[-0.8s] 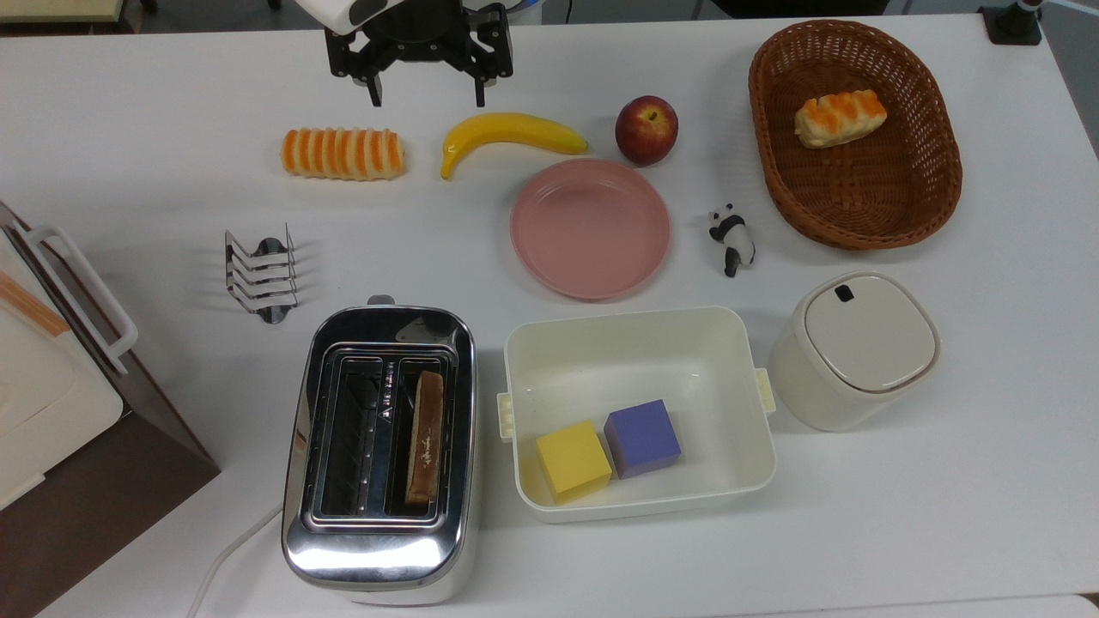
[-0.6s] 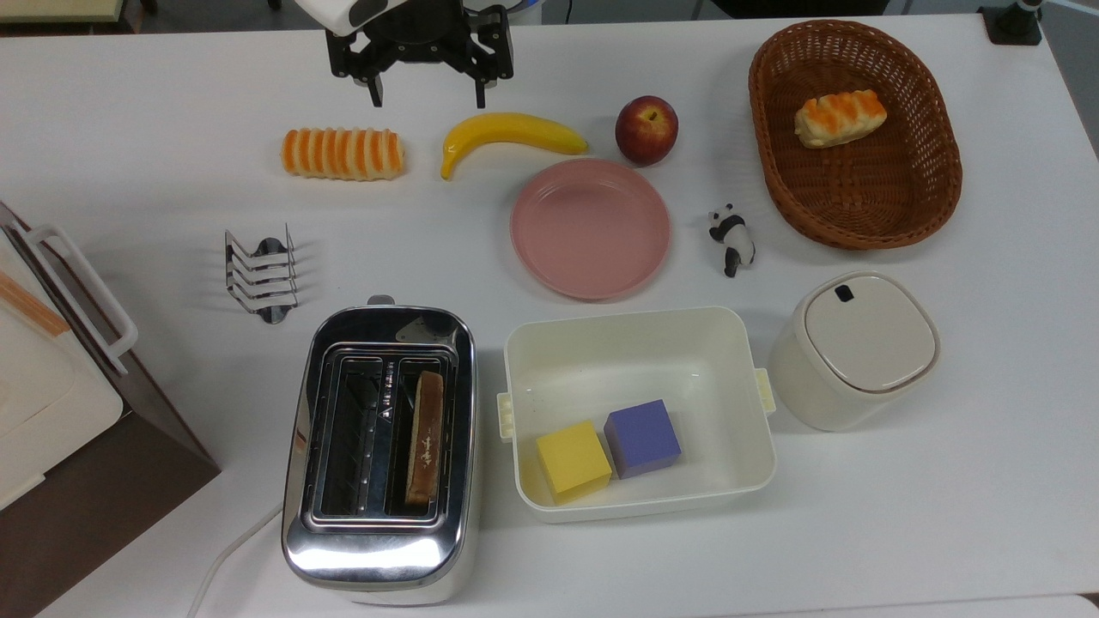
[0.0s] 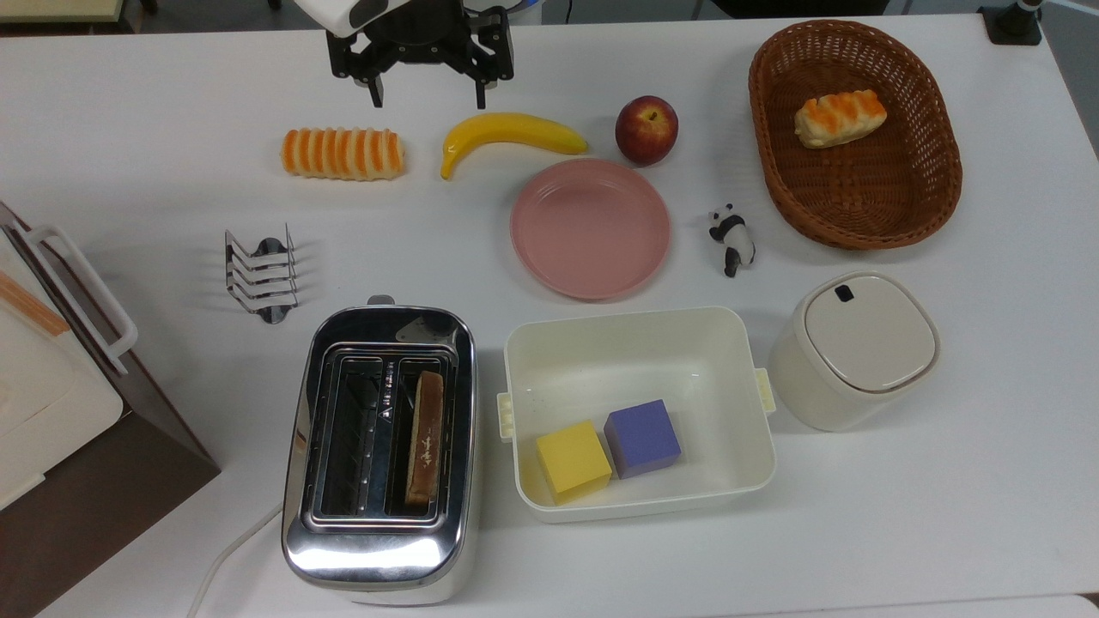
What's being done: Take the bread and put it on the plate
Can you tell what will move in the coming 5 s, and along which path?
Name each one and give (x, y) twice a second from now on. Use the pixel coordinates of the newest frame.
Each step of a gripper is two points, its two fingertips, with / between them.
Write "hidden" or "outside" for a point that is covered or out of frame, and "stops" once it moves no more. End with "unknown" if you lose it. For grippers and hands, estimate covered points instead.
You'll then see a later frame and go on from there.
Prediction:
slice of brown bread: (426, 436) (426, 436) (426, 436) (426, 436) (426, 436) (426, 436) (426, 436) (426, 436) (426, 436) (416, 436) (385, 389)
gripper: (383, 101)/(477, 102) (383, 101)/(477, 102) (383, 101)/(477, 102) (382, 101)/(476, 102) (380, 103)/(474, 105) (374, 164)/(470, 167) (392, 237)/(488, 237) (372, 290)/(475, 294) (371, 376)/(464, 383) (397, 406)/(440, 411) (376, 377)/(392, 380)

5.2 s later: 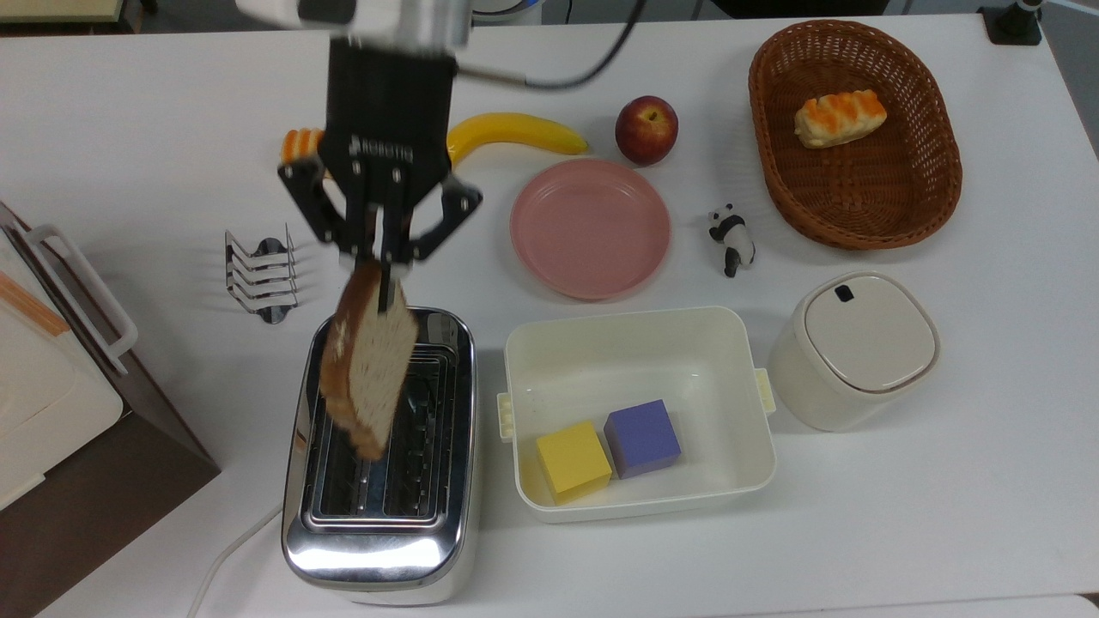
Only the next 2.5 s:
slice of brown bread: (368, 355) (460, 240) (535, 184) (626, 205) (617, 234) (592, 236)
gripper: (363, 307)/(379, 310) (459, 197)/(471, 197) (531, 154)/(542, 152) (625, 190)/(635, 188) (601, 205)/(644, 195) (500, 194)/(583, 184)

